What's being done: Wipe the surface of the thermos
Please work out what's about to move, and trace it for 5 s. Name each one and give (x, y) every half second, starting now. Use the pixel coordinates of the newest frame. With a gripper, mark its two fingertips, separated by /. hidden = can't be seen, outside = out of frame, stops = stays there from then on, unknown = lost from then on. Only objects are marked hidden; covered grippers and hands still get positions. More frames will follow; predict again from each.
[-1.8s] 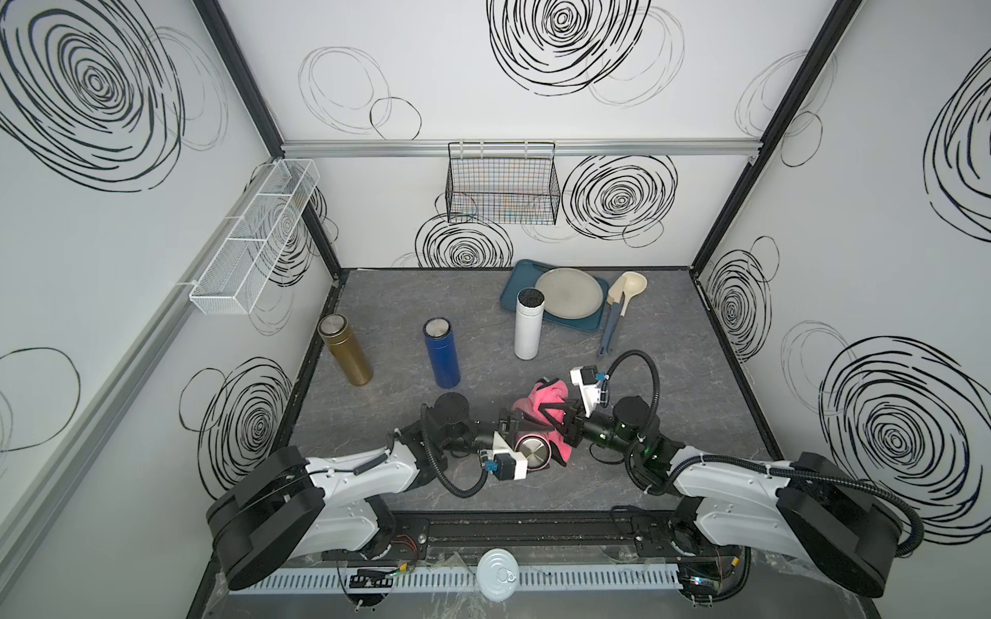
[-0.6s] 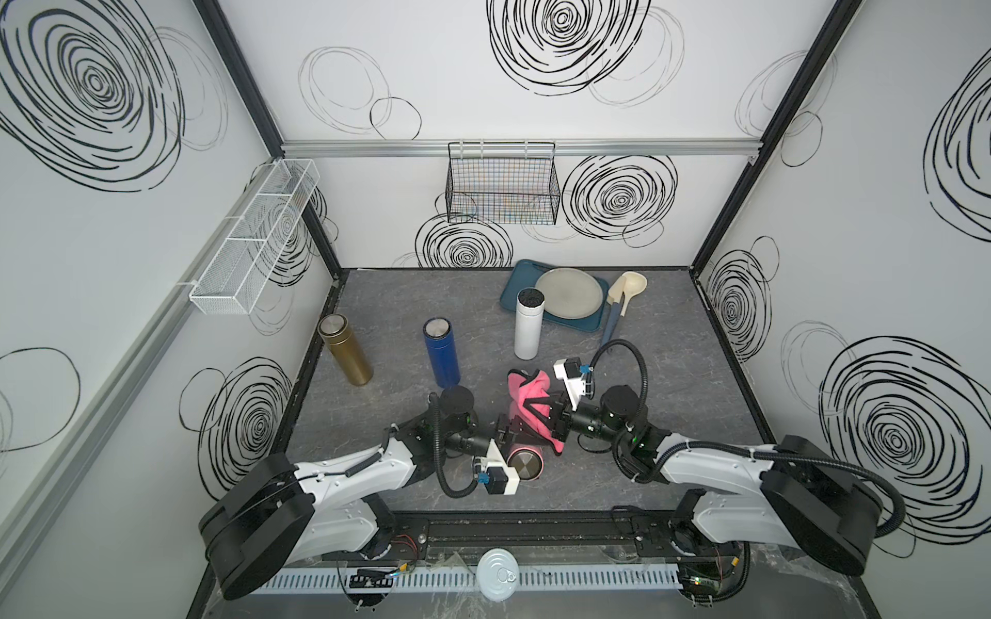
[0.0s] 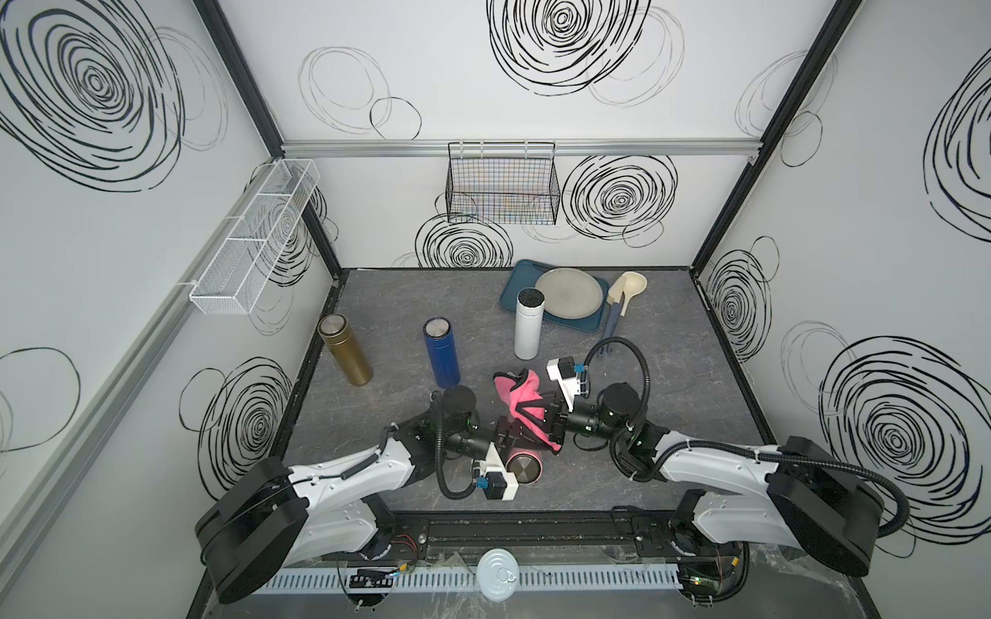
pink thermos: (522, 450) (520, 453) (520, 456) (522, 456) (527, 443) (536, 415) (519, 374) (525, 389) (521, 393) stops
pink cloth: (526, 407) (525, 410) (525, 411) (524, 411) (531, 407) (551, 398) (544, 358) (547, 367) (548, 385) (547, 388) (543, 399)
robot's left gripper: (548, 449)/(537, 477) (547, 454)/(534, 482) (547, 458)/(532, 485) (548, 460)/(534, 486) (556, 437)/(549, 468) (548, 385)/(562, 420) (510, 328)/(539, 343) (514, 346)/(544, 357) (509, 347)/(540, 354) (504, 342)/(536, 346) (497, 344)/(529, 346)
robot's right gripper: (515, 406)/(516, 404) (511, 410)/(512, 408) (514, 412)/(515, 410) (507, 420)/(507, 417) (519, 398)/(521, 396) (537, 394)/(539, 393) (520, 344)/(523, 344) (527, 350)/(530, 351) (532, 395)/(534, 394) (530, 388)/(533, 387) (531, 384)/(533, 382)

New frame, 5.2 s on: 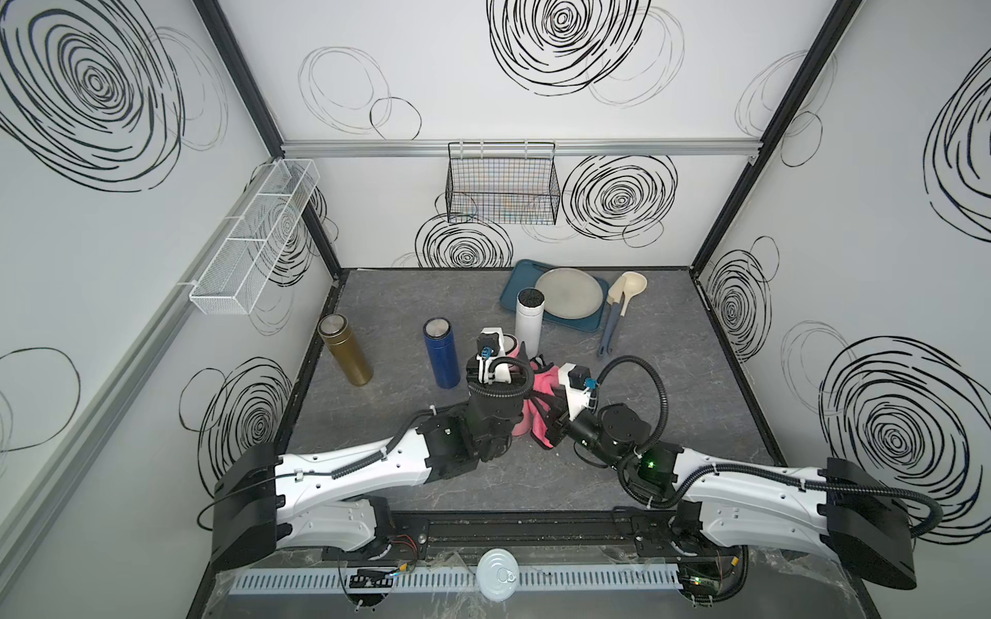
pink thermos: (514, 388) (520, 374) (526, 365) (529, 362) stops
pink cloth: (542, 404) (531, 426) (542, 429) (543, 430) (543, 424) (540, 410) (541, 399) (544, 401) (547, 410) stops
robot's left gripper: (491, 344)/(524, 344) (498, 338)/(530, 335) (496, 339)/(526, 333) (496, 345)/(525, 332) (489, 348)/(514, 329) (488, 351)/(510, 330) (487, 352)/(506, 330) (483, 351)/(501, 328) (492, 351)/(514, 331) (501, 339)/(530, 327) (507, 336)/(538, 334)
robot's right gripper: (526, 394)/(529, 391) (507, 408)/(509, 405) (530, 414)/(532, 411) (518, 406)/(520, 404) (511, 397)/(513, 395) (520, 396)/(522, 393) (518, 377)/(521, 375) (504, 369)/(507, 368) (531, 386)/(534, 384) (543, 398)/(545, 397) (542, 392)/(544, 391)

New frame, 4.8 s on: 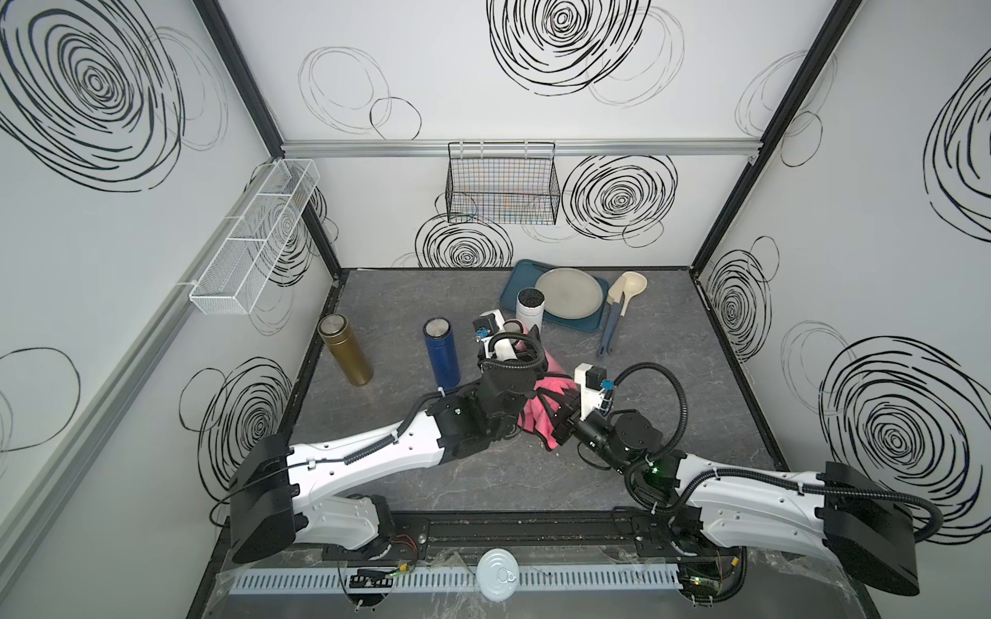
pink thermos: (536, 356) (528, 362) (528, 373) (528, 374) (532, 391) (533, 401) (529, 407) (526, 409) (519, 397) (520, 405) (522, 407)
pink cloth: (547, 412) (557, 413) (561, 413) (565, 398) (572, 394) (574, 395) (565, 407) (544, 403) (534, 397) stops
robot's left gripper: (507, 334)/(536, 328) (520, 336)/(550, 343) (522, 342)/(551, 353) (525, 343)/(554, 356) (533, 363)/(558, 383) (542, 375)/(565, 402) (532, 375)/(555, 401) (527, 380)/(546, 406) (512, 365)/(532, 391) (523, 383)/(539, 412) (523, 383)/(539, 412)
robot's right gripper: (538, 388)/(540, 386) (553, 392)/(555, 391) (554, 394)/(557, 393) (553, 380)/(555, 379) (563, 376)/(565, 375) (557, 394)/(559, 393) (558, 383)/(560, 381) (523, 394)/(526, 392) (517, 389)/(520, 387) stops

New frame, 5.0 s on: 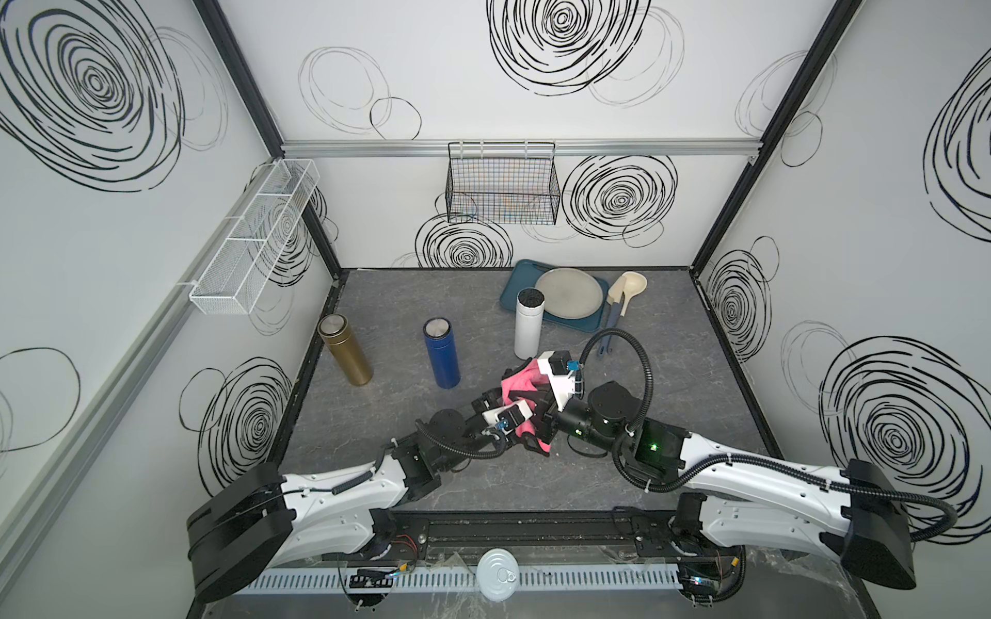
pink thermos: (522, 407) (516, 402) (505, 394) (492, 386) (480, 378) (479, 374) (482, 374) (483, 374) (482, 374) (462, 374) (443, 374)
pink cloth: (528, 398) (527, 396) (542, 400) (561, 404) (547, 415) (532, 426) (532, 428) (527, 431) (524, 434) (530, 418) (535, 401)
robot's left gripper: (524, 385)/(540, 414) (518, 378)/(536, 406) (513, 372)/(531, 399) (490, 359)/(515, 385) (447, 342)/(472, 351) (449, 342)/(472, 348) (454, 341)/(475, 347) (454, 340)/(476, 346) (454, 338)/(476, 344) (452, 338)/(474, 344) (411, 341)/(440, 341)
robot's right gripper: (509, 393)/(512, 391) (511, 389)/(513, 386) (512, 384)/(514, 382) (560, 385)/(562, 385) (525, 414)/(527, 412) (517, 412)/(519, 409) (517, 414)/(519, 411) (520, 406)/(522, 404) (516, 412)/(518, 410) (507, 420)/(509, 417) (534, 384)/(537, 383)

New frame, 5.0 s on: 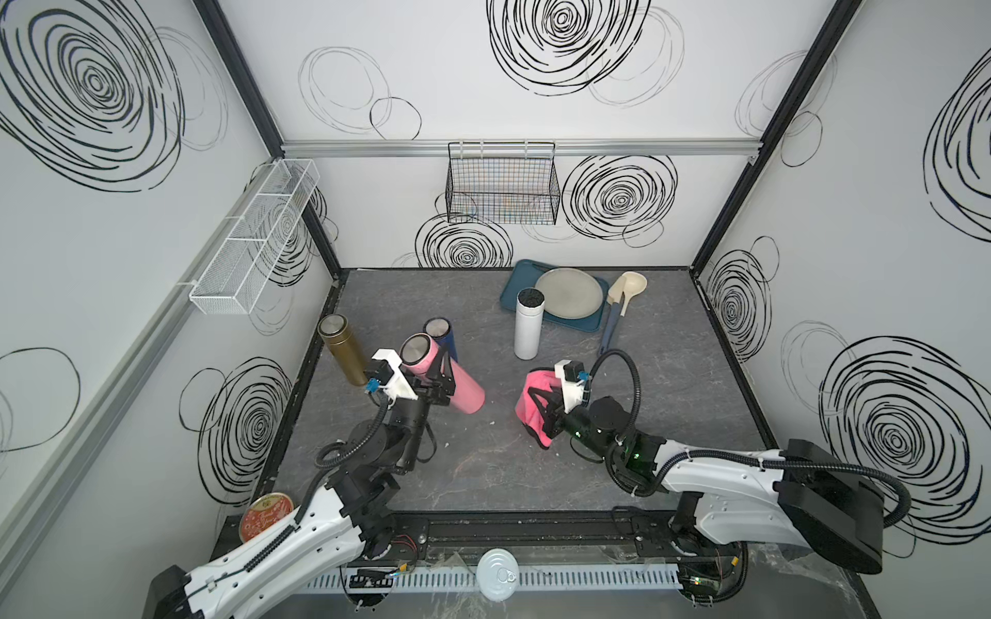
pink thermos: (444, 374) (428, 363) (412, 352) (399, 342) (402, 333) (411, 329) stops
pink cloth: (536, 404) (524, 364) (513, 323) (504, 297) (513, 323) (527, 330) (528, 340) (527, 344) (523, 347) (513, 347) (503, 348)
white thermos: (528, 325) (511, 320) (495, 315) (482, 312) (481, 315) (478, 318) stops
robot's left gripper: (416, 341)/(445, 342) (358, 360)/(387, 349) (365, 327)/(393, 316) (367, 317)/(394, 306) (371, 305)/(396, 294) (382, 304)/(406, 293) (380, 298)/(415, 285) (371, 286)/(412, 272) (391, 307)/(434, 304) (412, 329)/(453, 333) (410, 331)/(452, 335)
robot's right gripper: (530, 389)/(533, 387) (549, 321)/(553, 321) (512, 288)/(516, 287) (489, 282)/(492, 281) (502, 299)/(505, 298) (524, 318)/(527, 317) (524, 326)/(527, 325) (523, 331)/(526, 330) (520, 338)/(523, 337) (504, 340)/(507, 339) (475, 345)/(478, 343)

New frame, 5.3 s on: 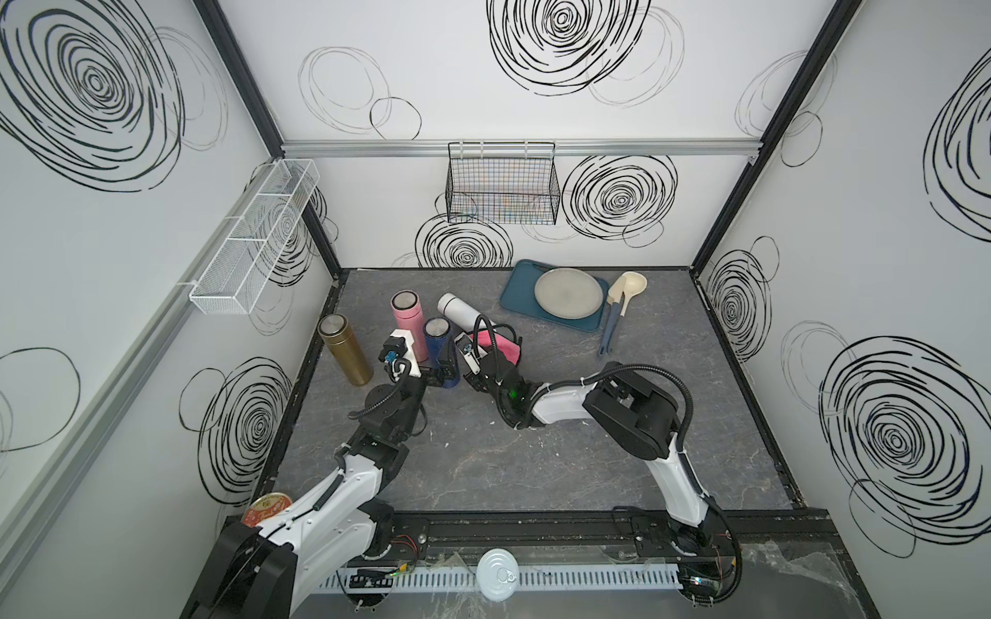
pink cloth: (497, 348) (510, 343) (522, 338) (530, 338) (538, 340) (547, 342) (543, 348) (532, 373) (529, 389) stops
blue thermos: (443, 353) (443, 353) (443, 353) (444, 353) (446, 352) (450, 351) (474, 362) (492, 373) (496, 376) (500, 382) (503, 388)
robot's left gripper: (409, 331)/(450, 335) (413, 337)/(454, 341) (423, 336)/(462, 341) (421, 320)/(459, 323) (429, 313)/(459, 317) (436, 315)/(461, 319) (471, 322)/(496, 336) (487, 333)/(510, 350) (494, 336)/(516, 355) (499, 341)/(520, 362) (509, 355)/(529, 380)
robot's right gripper: (470, 348)/(472, 346) (486, 345)/(489, 343) (516, 321)/(519, 319) (524, 318)/(527, 316) (534, 322)/(537, 321) (541, 323)/(545, 322) (542, 324)/(544, 324) (521, 382)/(523, 381) (513, 375)/(515, 373) (516, 367)/(518, 365) (520, 380)/(522, 379)

